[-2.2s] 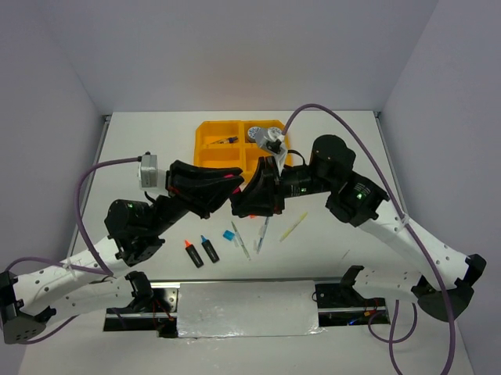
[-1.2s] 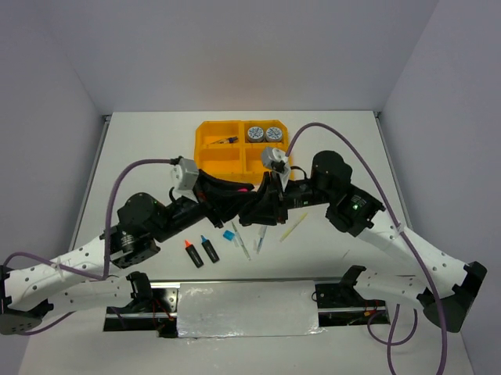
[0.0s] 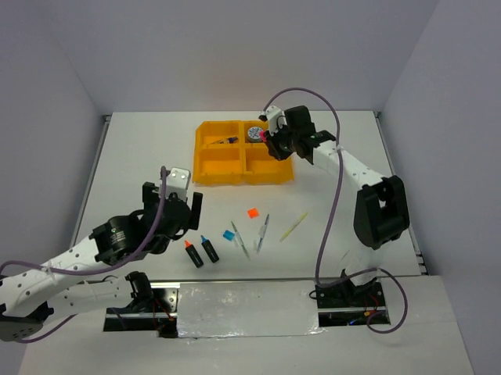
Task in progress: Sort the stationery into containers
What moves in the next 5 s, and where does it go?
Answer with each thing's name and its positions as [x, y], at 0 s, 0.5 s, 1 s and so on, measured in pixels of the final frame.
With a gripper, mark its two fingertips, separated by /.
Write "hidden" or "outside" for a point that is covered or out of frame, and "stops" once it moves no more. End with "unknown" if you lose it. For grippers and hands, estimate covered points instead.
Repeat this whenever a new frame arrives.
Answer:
pink highlighter: [267, 142] [267, 160] [266, 164] stops
orange highlighter: [193, 254] [193, 254] [193, 254] [193, 254] [193, 254] [193, 254] hidden hidden [197, 221] stops
robot's left gripper: [163, 198]/[194, 205] [156, 202]/[188, 206] [163, 209]/[194, 208] [170, 247]/[195, 237] [180, 253]/[201, 243] [184, 257]/[195, 251] [185, 258]/[194, 255] [194, 221]/[203, 224] [193, 221]/[201, 226] [196, 223]/[204, 228] [197, 224]/[205, 229]
robot's right gripper: [270, 153]/[272, 151] [269, 162]/[275, 157] [267, 151]/[288, 138] [274, 159]/[300, 150] [273, 185]/[294, 176] [269, 189]/[290, 180] [259, 194]/[278, 182] [252, 202]/[268, 197] [248, 217]/[261, 201] [248, 222]/[253, 203] [252, 220]/[256, 204]

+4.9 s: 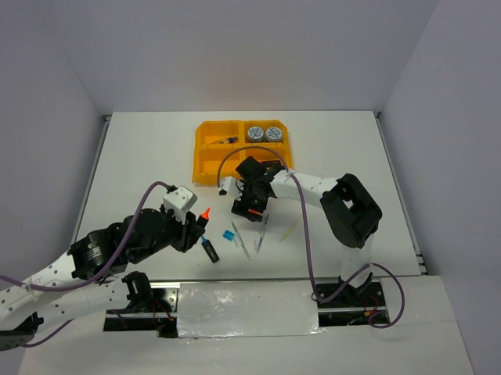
orange highlighter: [200, 223] [201, 223] [201, 223] [201, 223] [201, 223] [201, 223] [201, 223] [202, 222] [231, 220] [246, 231] [252, 235]
orange cap: [253, 213] hidden [247, 208] hidden [250, 205] [250, 205] [251, 205] hidden [248, 169] [258, 195] [266, 205]
robot's left gripper: [197, 223]/[205, 229] [197, 224]/[205, 230] [198, 224]/[206, 230] [198, 224]/[206, 230] [198, 224]/[206, 230] [198, 224]/[206, 230] [198, 224]/[206, 230] [198, 223]/[206, 229] [224, 217]/[232, 222] [248, 228]/[250, 238] [255, 230]/[254, 241]
robot's right gripper: [252, 220]/[256, 203] [252, 220]/[255, 208] [249, 212]/[253, 206] [244, 210]/[255, 202] [242, 206]/[253, 198] [243, 206]/[250, 200] [246, 207]/[251, 203] [244, 207]/[249, 203] [245, 168]/[251, 166] [256, 199]/[254, 191] [266, 208]/[264, 198]

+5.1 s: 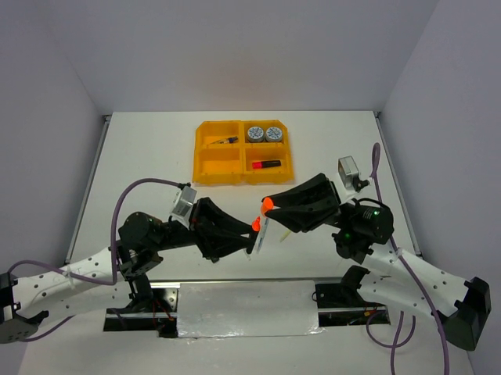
orange highlighter: [253, 235] [253, 235] [252, 233] [252, 230] [251, 227] [251, 226] [250, 227] [248, 222] [244, 201] [246, 195] [247, 195]
orange cap: [267, 205] [263, 207] [260, 206] [258, 206] [256, 208] [255, 209] [254, 211] [252, 207] [248, 186] [249, 181] [250, 181]
robot's left gripper: [254, 230]/[253, 241] [254, 230]/[254, 241] [253, 228]/[253, 238] [253, 224]/[253, 234] [252, 219]/[253, 230] [250, 220]/[251, 231] [250, 220]/[251, 232] [248, 214]/[250, 226] [242, 193]/[247, 203] stops
robot's right gripper: [267, 209]/[264, 199] [262, 211]/[260, 201] [259, 208]/[257, 199] [260, 206]/[259, 198] [255, 209]/[254, 201] [250, 212]/[248, 204] [251, 219]/[249, 207] [248, 226]/[246, 209] [252, 202]/[256, 189] [236, 190]/[244, 183] [238, 188]/[242, 185]

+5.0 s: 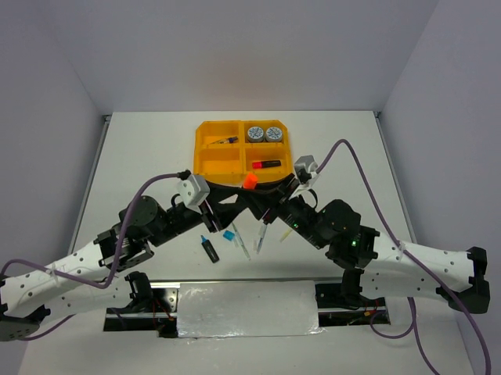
orange highlighter: [247, 195] [257, 216] [258, 231] [253, 228] [252, 227] [253, 229] [254, 231] [254, 233] [253, 234] [251, 235] [242, 232]
orange cap: [250, 181] [263, 206] [263, 223] [256, 219] [255, 218] [255, 221] [257, 222] [257, 224] [256, 226] [253, 225] [244, 223]
robot's left gripper: [240, 189]/[249, 202] [235, 201]/[242, 238] [258, 220]/[256, 247] [263, 234]/[263, 238] [255, 228]/[255, 233] [260, 235]/[260, 241] [263, 237]/[263, 242] [261, 238]/[261, 243] [260, 239]/[260, 244] [258, 240]/[258, 245] [248, 236]/[248, 241]
robot's right gripper: [237, 189]/[241, 185] [259, 215]/[261, 207] [247, 235]/[246, 227] [245, 228]/[245, 221] [249, 251]/[247, 210] [257, 227]/[261, 192] [247, 214]/[250, 199] [245, 215]/[246, 211] [245, 220]/[245, 215] [240, 222]/[240, 216] [233, 220]/[233, 215]

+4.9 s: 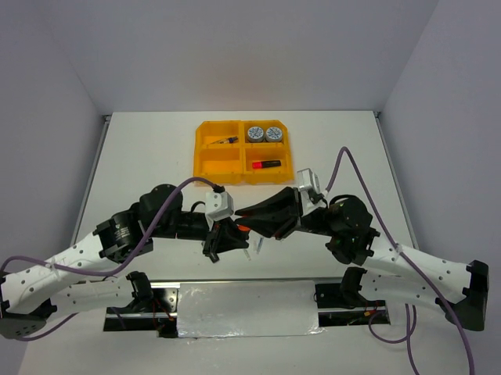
orange highlighter: [242, 232] [242, 228] [243, 219] [244, 211] [276, 158] [269, 160] [260, 166] hidden hidden hidden hidden
orange cap: [244, 223] [244, 220] [243, 208] [243, 197] [280, 143] [275, 151] [267, 161] hidden hidden hidden hidden
robot's left gripper: [248, 237]/[249, 242] [246, 235]/[246, 240] [253, 224]/[253, 229] [250, 204]/[256, 233] [180, 201]/[208, 207] [168, 207]/[198, 212] [169, 207]/[198, 213] [163, 207]/[193, 211] [163, 209]/[193, 207] [186, 213]/[212, 203] [182, 245]/[206, 231]
robot's right gripper: [233, 220]/[233, 215] [231, 219]/[231, 212] [236, 215]/[237, 208] [236, 206]/[237, 201] [277, 145]/[281, 145] [273, 142]/[277, 144] [256, 138]/[276, 149] [257, 127]/[281, 135] [265, 155]/[291, 157] [267, 183]/[292, 182] [251, 207]/[274, 199]

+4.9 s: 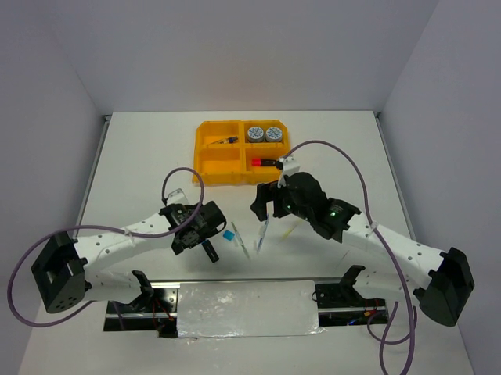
blue highlighter: [210, 249] [210, 249] [207, 251] [199, 251] [176, 220] [173, 216] [173, 217] [173, 217] [177, 219] [227, 236] [247, 244]
blue cap: [229, 235] [229, 235] hidden [229, 235] [229, 235] hidden hidden hidden hidden [236, 187] [249, 198]
robot's left gripper: [182, 244]/[206, 230] [191, 251]/[213, 239] [201, 254]/[211, 250] [195, 253]/[203, 250] [171, 219]/[180, 218] [167, 219]/[176, 220] [169, 220]/[178, 221] [170, 219]/[179, 220] [171, 219]/[180, 221] [228, 235]/[233, 241] [251, 239]/[249, 250]
robot's right gripper: [252, 206]/[275, 198] [248, 213]/[270, 203] [248, 213]/[270, 203] [243, 219]/[263, 207] [217, 240]/[232, 223] [220, 241]/[231, 227] [221, 241]/[230, 229] [222, 240]/[227, 233] [213, 234]/[218, 229] [233, 187]/[238, 181] [248, 200]/[249, 192]

